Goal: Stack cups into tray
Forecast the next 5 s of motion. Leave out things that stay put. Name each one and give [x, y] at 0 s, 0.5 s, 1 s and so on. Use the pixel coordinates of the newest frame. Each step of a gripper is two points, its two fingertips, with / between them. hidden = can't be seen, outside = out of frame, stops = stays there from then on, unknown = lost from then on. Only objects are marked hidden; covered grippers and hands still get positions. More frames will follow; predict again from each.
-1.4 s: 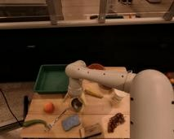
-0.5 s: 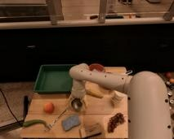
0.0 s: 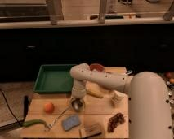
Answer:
small metal cup: [77, 105] [77, 104] [77, 104] [77, 103] [77, 102] [77, 101] [76, 100] [76, 100] [78, 100] [81, 101] [81, 101]
robot's right gripper: [80, 109]/[76, 108] [79, 108]/[78, 108] [80, 107]/[79, 107] [80, 106]/[79, 105] [82, 105]/[77, 104] [86, 105]/[72, 102] [86, 105]/[71, 101] [82, 104]/[69, 100] [85, 104]/[69, 100] [87, 105]/[69, 99] [88, 106]/[71, 99]

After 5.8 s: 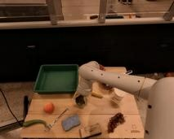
small metal cup: [80, 101] [82, 102] [82, 102] [82, 102] [82, 102] [82, 102] [82, 102] [82, 102] [83, 101] [84, 99] [85, 97]
robot's right gripper: [85, 106]/[77, 102] [82, 104]/[81, 104] [82, 104]/[81, 103] [85, 105]/[78, 102] [90, 107]/[73, 99] [90, 108]/[73, 100] [89, 108]/[72, 100] [87, 108]/[74, 101] [83, 105]/[79, 104] [82, 105]/[81, 104] [82, 105]/[81, 104]

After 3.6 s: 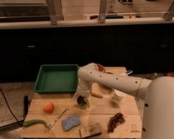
small metal cup: [82, 102] [83, 100] [84, 99] [85, 97] [86, 95] [87, 94] [87, 92] [88, 90] [89, 89] [90, 87] [87, 86]
robot's right gripper: [86, 107]/[75, 102] [82, 105]/[80, 104] [82, 105]/[81, 104] [82, 104]/[81, 104] [83, 103]/[82, 102] [83, 99]/[82, 98] [84, 95]/[83, 94] [87, 93]/[86, 92] [89, 91]/[88, 91] [90, 90]/[89, 90] [89, 89]/[88, 89]

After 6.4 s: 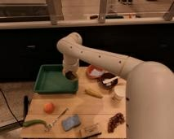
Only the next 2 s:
small metal cup: [71, 76] [67, 75] [64, 75] [63, 76] [63, 78]
robot's right gripper: [71, 79]/[70, 78] [67, 78]/[66, 78] [65, 78]/[64, 78] [63, 80]/[62, 79] [64, 82]/[62, 81]

